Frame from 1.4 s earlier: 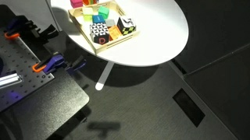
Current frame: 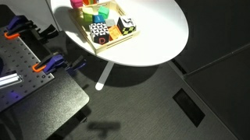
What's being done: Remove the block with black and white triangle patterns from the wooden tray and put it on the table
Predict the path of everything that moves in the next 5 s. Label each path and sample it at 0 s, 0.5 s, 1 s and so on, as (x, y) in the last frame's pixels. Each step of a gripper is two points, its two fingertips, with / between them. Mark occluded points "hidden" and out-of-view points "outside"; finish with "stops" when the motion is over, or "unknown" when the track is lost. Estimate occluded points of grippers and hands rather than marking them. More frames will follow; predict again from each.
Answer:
black robot gripper: outside outside outside outside (102, 6)/(88, 0) (105, 13)/(91, 4) (107, 19)/(93, 11) (108, 25)/(95, 19) (108, 29)/(97, 24) (107, 30)/(99, 26) (108, 30)/(101, 26)

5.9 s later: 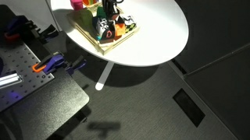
black and white triangle-patterned block: (105, 30) (111, 25) (115, 27) (121, 32) (128, 39) (132, 41) (133, 45) (135, 44) stops
black robot gripper: (111, 26)/(105, 21) (116, 22)/(110, 17) (121, 23)/(115, 18) (127, 30)/(121, 24) (134, 37)/(127, 31) (138, 39)/(130, 33) (140, 40)/(130, 34) (141, 37)/(129, 30) (138, 32)/(125, 24) (134, 24)/(120, 16) (127, 17)/(111, 8)

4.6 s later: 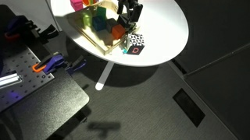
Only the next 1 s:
black robot gripper: (133, 23)/(119, 14) (126, 16)/(109, 7) (117, 12)/(100, 2)

